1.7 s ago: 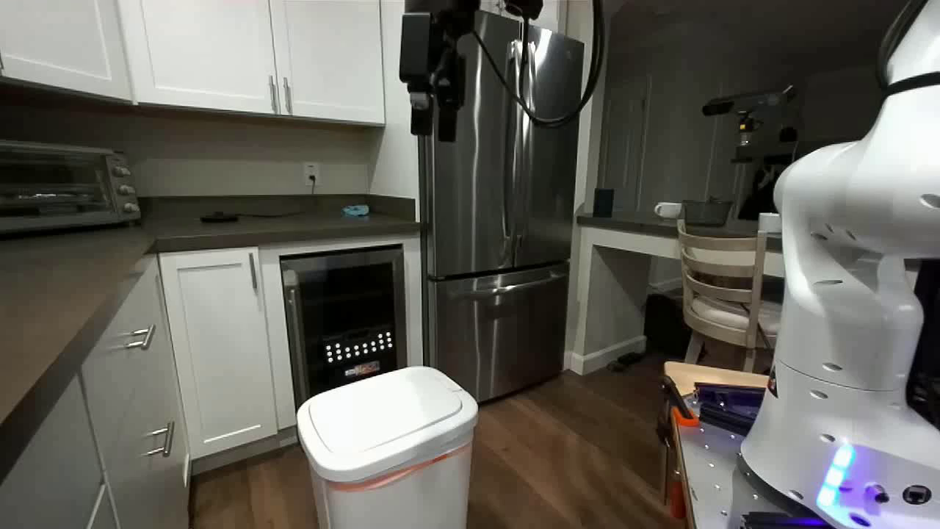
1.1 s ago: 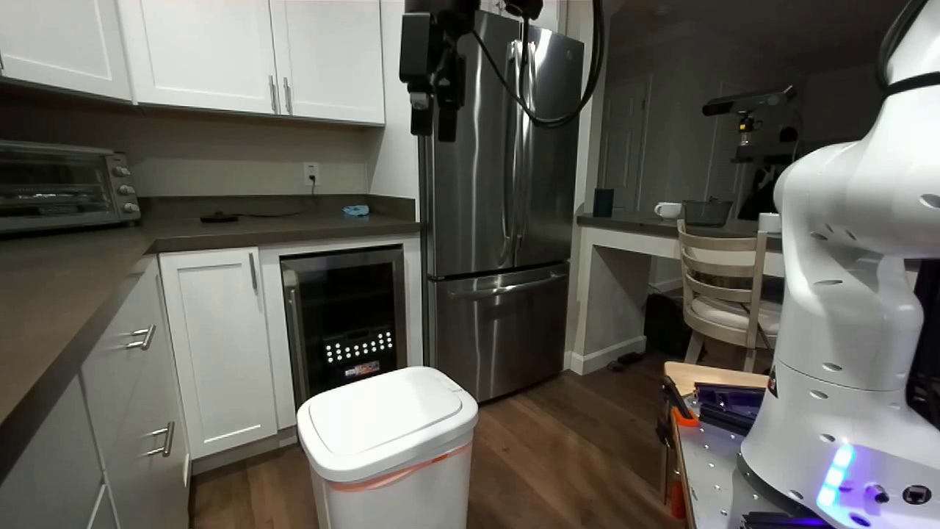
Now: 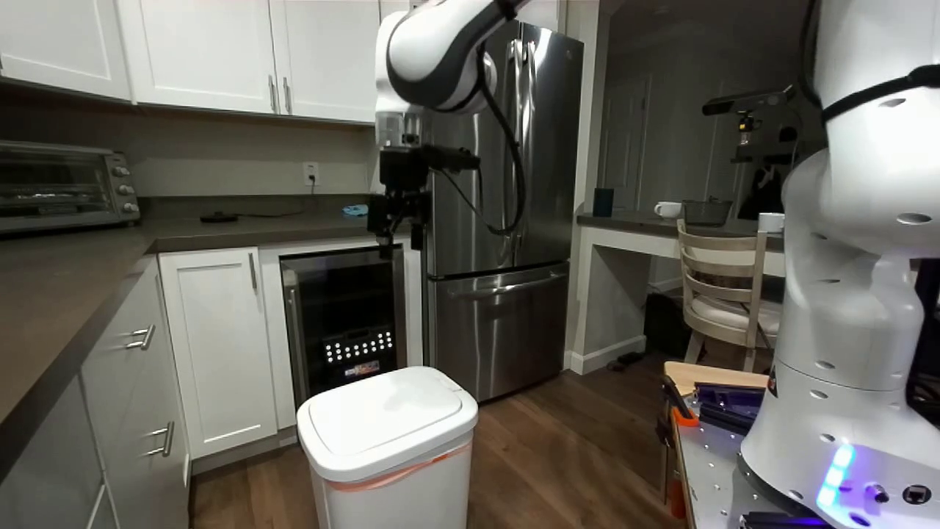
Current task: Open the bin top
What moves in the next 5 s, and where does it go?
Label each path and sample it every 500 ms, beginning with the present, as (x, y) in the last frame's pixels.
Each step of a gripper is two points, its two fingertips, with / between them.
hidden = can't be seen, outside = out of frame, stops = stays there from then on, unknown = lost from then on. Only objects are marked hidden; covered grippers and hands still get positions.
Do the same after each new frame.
gripper: (416, 250)/(388, 259) (403, 281)/(374, 293) (419, 284)/(391, 299) (448, 267)/(420, 283) (461, 279)/(430, 292) (478, 303)/(446, 314) (474, 309)/(444, 320) (468, 318)/(441, 328) (474, 334)/(457, 339) (466, 350)/(460, 351) (467, 364)/(463, 365)

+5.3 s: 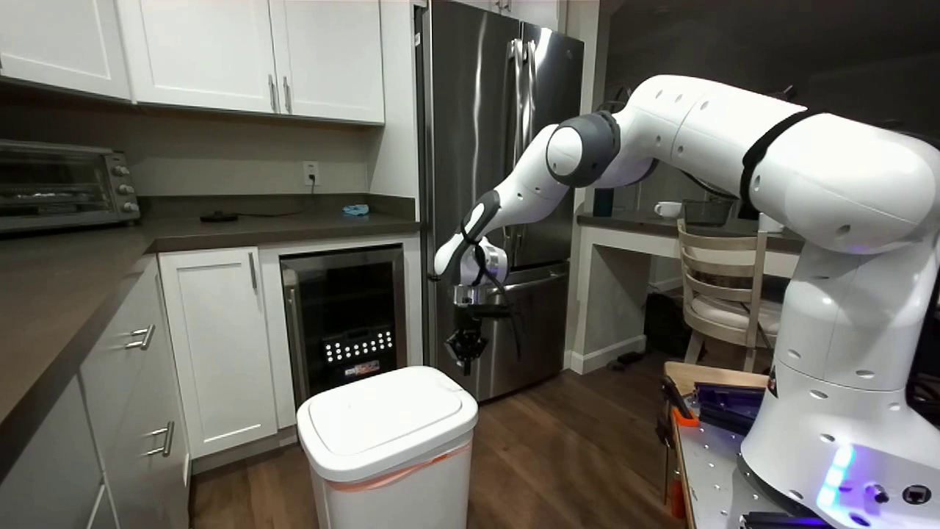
gripper: (467, 375)/(464, 375) (448, 387)/(446, 387) (440, 381)/(438, 382) (441, 376)/(440, 376) (451, 375)/(450, 375) (462, 385)/(461, 385) (461, 384)/(460, 384) (456, 375)/(455, 375) stops

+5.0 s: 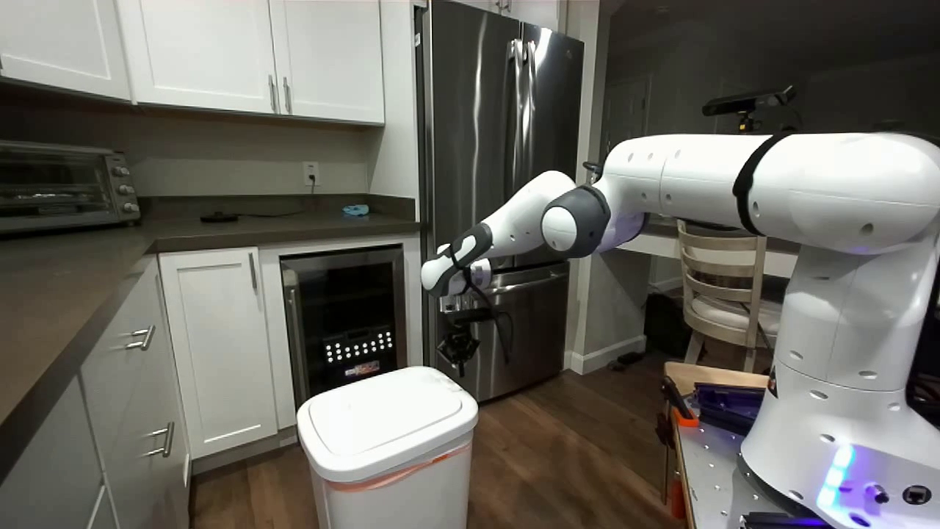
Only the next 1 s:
white bin lid: (385, 411) (382, 409) (345, 378)

